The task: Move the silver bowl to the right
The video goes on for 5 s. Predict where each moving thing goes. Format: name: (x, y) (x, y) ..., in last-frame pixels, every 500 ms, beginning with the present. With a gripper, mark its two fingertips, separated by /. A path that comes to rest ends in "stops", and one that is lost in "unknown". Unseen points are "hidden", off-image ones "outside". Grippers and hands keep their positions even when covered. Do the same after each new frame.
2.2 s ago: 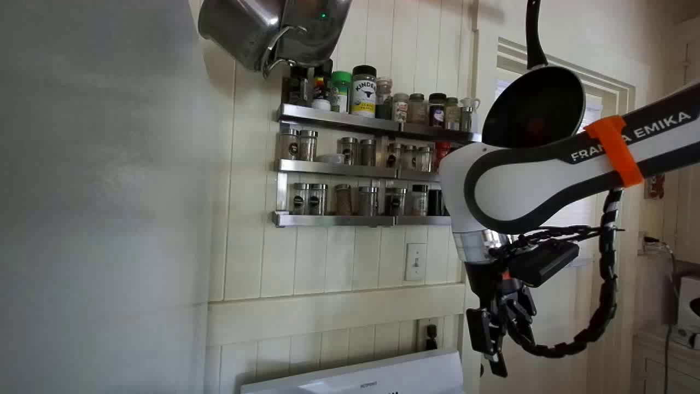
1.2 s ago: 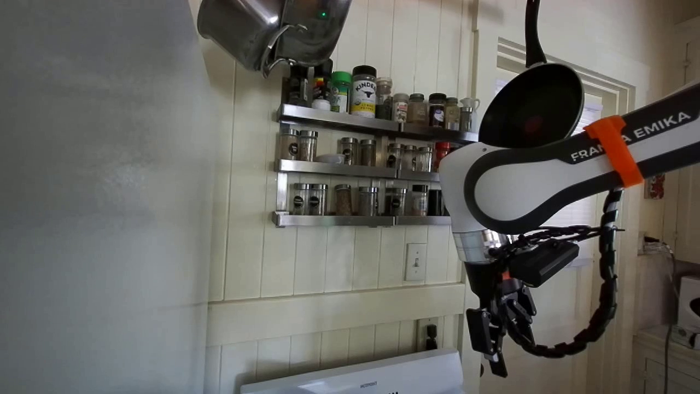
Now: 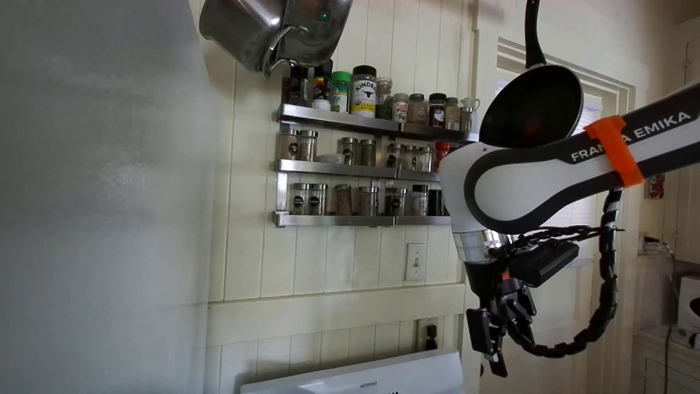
gripper: (527, 345)/(502, 372) (527, 345)/(502, 372) (527, 345)/(502, 372) (527, 345)/(502, 372) (527, 345)/(502, 372) (527, 345)/(502, 372) (527, 345)/(502, 370) (507, 323)/(480, 343) (480, 308)/(453, 325) stops

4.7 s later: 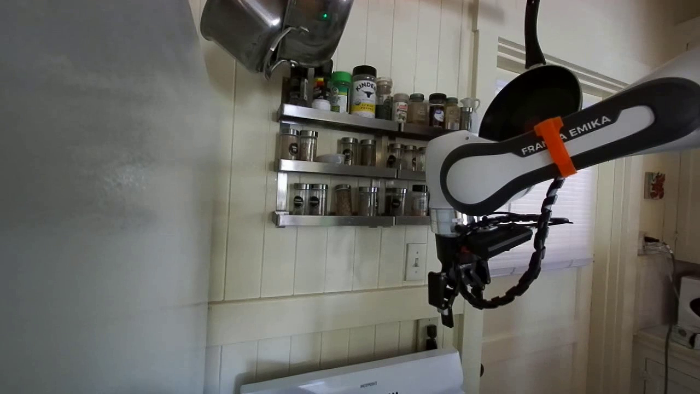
gripper: (477, 307)/(450, 324) (477, 307)/(450, 324) (466, 306)/(436, 319) (392, 282)/(364, 285) (339, 289)/(315, 292) (304, 345)/(275, 344) (316, 372)/(284, 370) outside outside outside outside

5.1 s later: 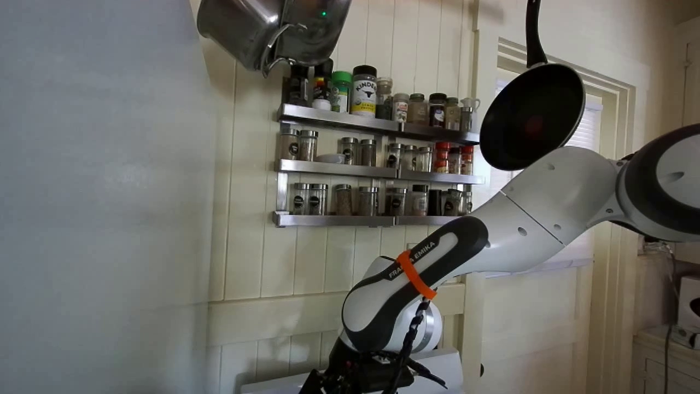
gripper: outside outside outside outside outside (351, 388)/(319, 381) outside outside outside outside outside

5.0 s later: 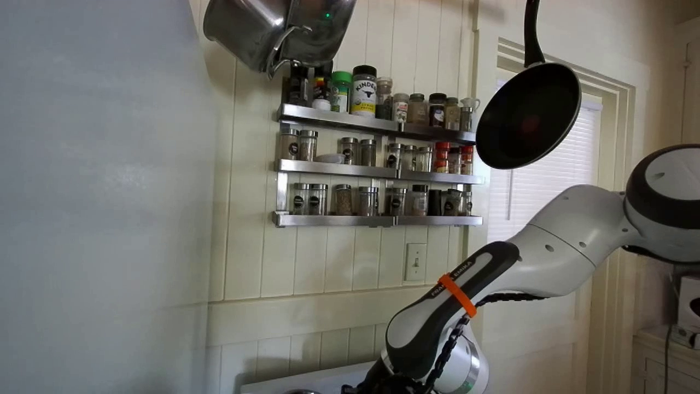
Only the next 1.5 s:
silver bowl: (305, 393) (329, 393) (369, 389) (395, 393)
wooden spoon: hidden hidden (407, 379) (445, 391)
gripper: outside outside (399, 387)/(394, 387) outside

